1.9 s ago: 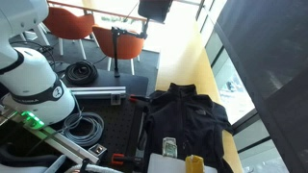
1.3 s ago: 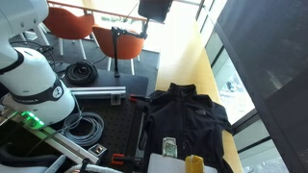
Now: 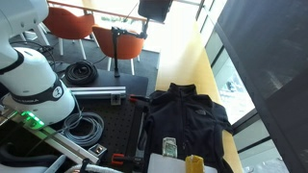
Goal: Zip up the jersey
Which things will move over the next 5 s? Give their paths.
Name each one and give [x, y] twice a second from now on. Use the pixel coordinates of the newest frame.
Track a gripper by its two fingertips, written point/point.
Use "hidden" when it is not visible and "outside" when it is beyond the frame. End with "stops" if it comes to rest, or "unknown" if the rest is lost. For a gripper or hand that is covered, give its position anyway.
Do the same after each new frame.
gripper: [153, 16]/[162, 11] [153, 16]/[162, 11] [153, 16]/[162, 11] [153, 16]/[162, 11] [153, 21]/[162, 14] [210, 83]/[197, 55] [216, 110]/[204, 84] [207, 115]/[201, 91] [193, 128]/[189, 106] [183, 141]/[180, 120] [191, 155]/[187, 133]

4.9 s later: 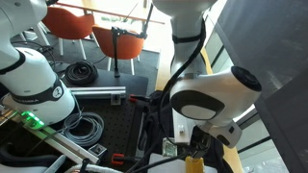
small black zipper pull: hidden hidden hidden hidden hidden hidden hidden hidden hidden [186, 131] [184, 114]
gripper: [189, 153]/[186, 131] [192, 155]/[188, 134] [190, 146]/[185, 127] [189, 147]/[184, 129] [188, 148]/[183, 130] [188, 151]/[183, 132] [186, 148]/[184, 139] [185, 144]/[185, 142] [185, 139]/[184, 138] [182, 128]/[181, 127] [183, 113]/[182, 112]

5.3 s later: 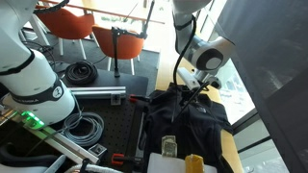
small black zipper pull: [182, 105] [178, 96] [177, 91] [175, 86] [174, 83] [173, 83] [174, 85] [174, 85] hidden hidden hidden
gripper: [182, 106]/[181, 106] [177, 98]/[177, 97] [176, 92]/[175, 92] [175, 87]/[174, 86] [173, 83]/[173, 82] [173, 81]/[172, 81] [174, 81]/[172, 78] [182, 80]/[175, 73] [190, 87]/[180, 78] [188, 103]/[179, 90] [190, 126]/[181, 107]

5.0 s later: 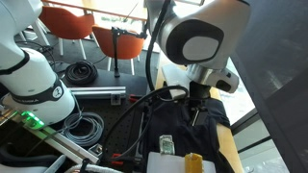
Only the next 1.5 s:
gripper: [190, 126]/[181, 107] [208, 127]/[197, 106] [216, 112]/[205, 92] [215, 112]/[205, 92]

